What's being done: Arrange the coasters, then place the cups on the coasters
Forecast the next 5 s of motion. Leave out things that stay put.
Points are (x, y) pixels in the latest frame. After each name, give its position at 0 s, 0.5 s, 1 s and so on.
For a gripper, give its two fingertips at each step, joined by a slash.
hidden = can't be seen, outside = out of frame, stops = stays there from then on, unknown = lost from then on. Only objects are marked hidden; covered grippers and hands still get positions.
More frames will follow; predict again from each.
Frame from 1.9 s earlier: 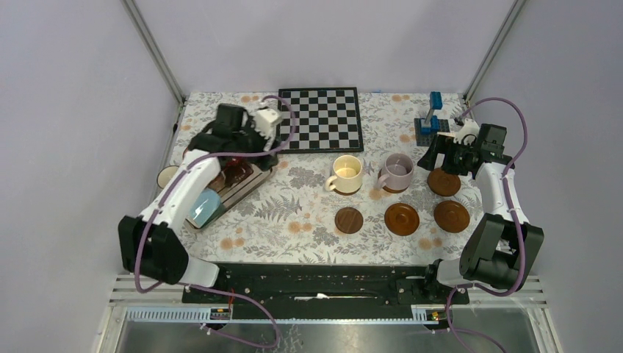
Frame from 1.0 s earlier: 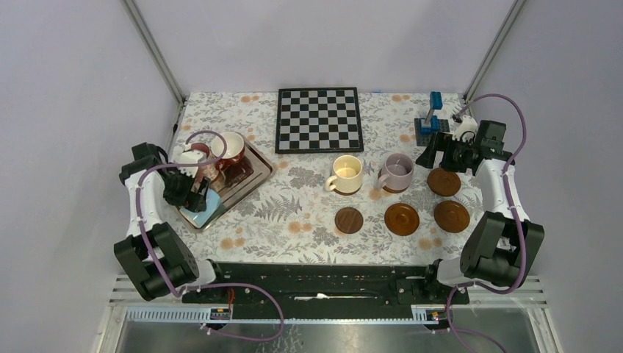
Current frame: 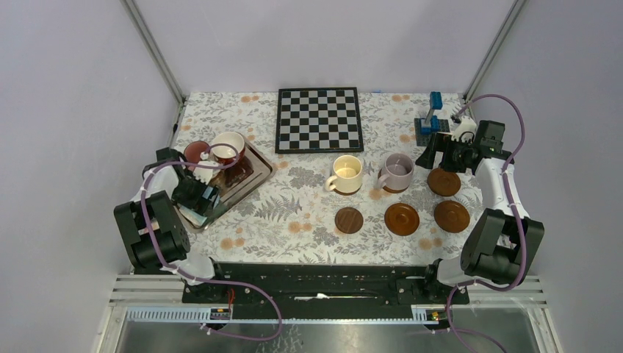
light blue mug: (202, 208) (204, 208) (211, 204) (223, 197) hidden hidden (275, 199) (279, 204) (283, 209) (285, 211) (288, 206)
robot's left gripper: (193, 204)/(212, 215) (198, 206)/(215, 217) (206, 201)/(222, 215) (220, 185)/(231, 206) (253, 175)/(247, 199) (275, 188)/(256, 199) (285, 193)/(266, 201) (291, 198)/(273, 206) (295, 201)/(277, 208) stops
robot's right gripper: (416, 162)/(438, 164) (417, 161)/(438, 162) (415, 159)/(437, 160) (410, 150)/(431, 150) (388, 143)/(405, 140) (345, 172)/(356, 161) (310, 201)/(316, 186) (299, 202)/(305, 190) (298, 206)/(302, 196) (302, 207)/(302, 205) (301, 205)/(302, 203)

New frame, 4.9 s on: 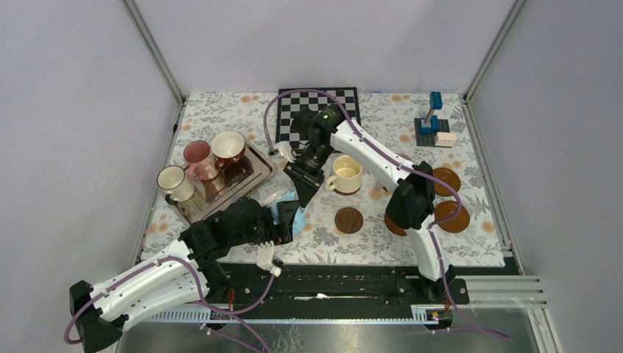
light blue mug: (286, 211) (295, 189) (323, 154) (390, 128) (434, 151) (451, 167) (452, 169) (451, 170) hidden hidden hidden
robot's left gripper: (297, 203)/(279, 209) (295, 191)/(274, 200) (292, 176)/(272, 186) (290, 148)/(275, 172) (262, 125)/(275, 155) (253, 137)/(276, 159) (253, 139)/(277, 159) (254, 140)/(278, 159) stops
robot's right gripper: (301, 207)/(302, 204) (303, 193)/(305, 191) (328, 158)/(330, 156) (399, 139)/(402, 137) (446, 168)/(451, 169) (456, 176)/(461, 178) (451, 182)/(455, 184) (452, 175)/(456, 177) (447, 179)/(451, 181) stops

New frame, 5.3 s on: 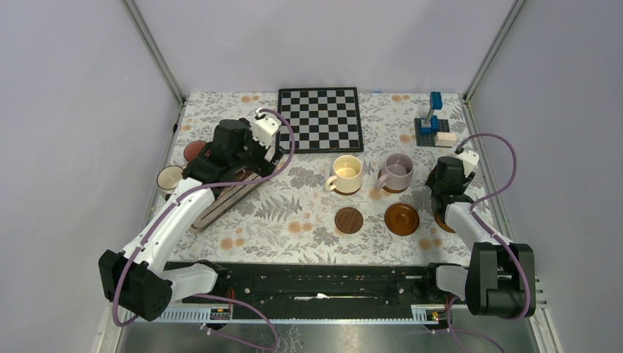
cream mug with black rim: (176, 185) (176, 185) (176, 185) (176, 185) (176, 185) (176, 185) (176, 185) (177, 188) (183, 180) (214, 175) (265, 180)
robot's left gripper: (253, 144)/(277, 163) (255, 143)/(279, 161) (250, 147)/(274, 160) (209, 165)/(233, 167) (168, 191)/(190, 187) (163, 204)/(178, 202) (167, 200)/(174, 199) (170, 200)/(174, 200) (169, 189)/(172, 190) (213, 170)/(216, 172) (282, 182)/(283, 185)
robot's right gripper: (438, 177)/(454, 186) (432, 175)/(456, 186) (421, 151)/(451, 153) (395, 152)/(420, 150) (391, 157)/(414, 153) (390, 157)/(413, 153) (390, 156)/(413, 152) (388, 157)/(410, 152) (386, 159)/(407, 154) (377, 166)/(394, 154) (349, 198)/(355, 173)

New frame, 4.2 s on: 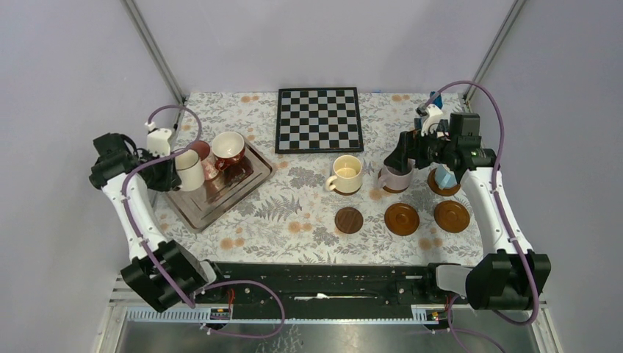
cream mug with black rim: (187, 172) (238, 177) (289, 183) (328, 187) (329, 189) (332, 194) (336, 194) (360, 195) (390, 195) (427, 199) (447, 206)
robot's left gripper: (177, 180)/(181, 180) (246, 173)/(248, 176) (301, 188)/(301, 192) (311, 191)/(312, 195) (314, 192)/(315, 196) (319, 194)/(319, 197) (320, 187)/(321, 199) (325, 171)/(327, 201) (325, 173)/(328, 202) (323, 177)/(327, 206) (324, 180)/(328, 207)
robot's right gripper: (384, 161)/(404, 154) (366, 180)/(378, 161) (341, 201)/(343, 173) (336, 204)/(334, 175) (337, 204)/(334, 175) (340, 206)/(338, 177) (340, 206)/(339, 178) (358, 205)/(358, 178) (395, 207)/(397, 179) (434, 209)/(438, 182) (454, 218)/(460, 193)

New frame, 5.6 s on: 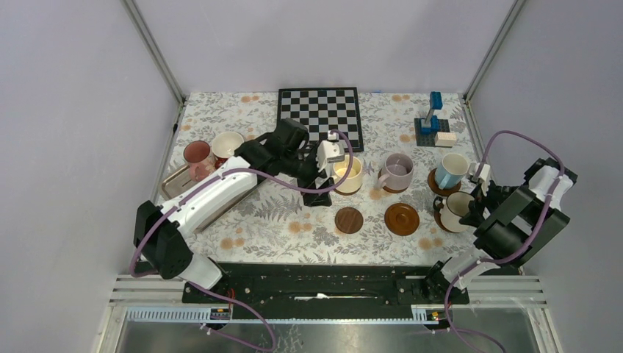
robot's left gripper: (326, 178)/(332, 204) (327, 176)/(333, 202) (327, 176)/(333, 202) (327, 176)/(333, 202) (341, 171)/(347, 197) (395, 159)/(404, 184) (427, 179)/(428, 199) (435, 188)/(434, 207) (436, 190)/(436, 204) (438, 193)/(438, 200) (438, 195)/(438, 198)

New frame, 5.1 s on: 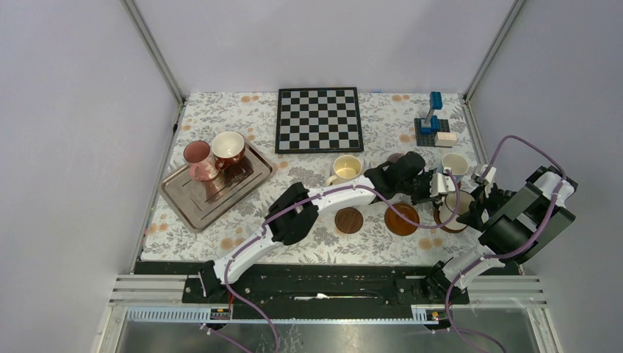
robot's left gripper: (438, 194)/(438, 198) (439, 195)/(439, 199) (439, 194)/(439, 197) (439, 194)/(439, 197) (439, 193)/(439, 197) (439, 195)/(439, 198) (439, 195)/(439, 200) (437, 191)/(439, 207) (428, 181)/(430, 202) (364, 171)/(370, 189) (325, 171)/(333, 188)
robot's right gripper: (456, 219)/(466, 198) (460, 221)/(470, 200) (464, 221)/(474, 201) (472, 222)/(484, 202) (475, 217)/(489, 195) (478, 199)/(497, 176) (475, 205)/(494, 182) (476, 203)/(497, 180) (464, 195)/(481, 177) (447, 181)/(451, 178) (441, 185)/(442, 184)

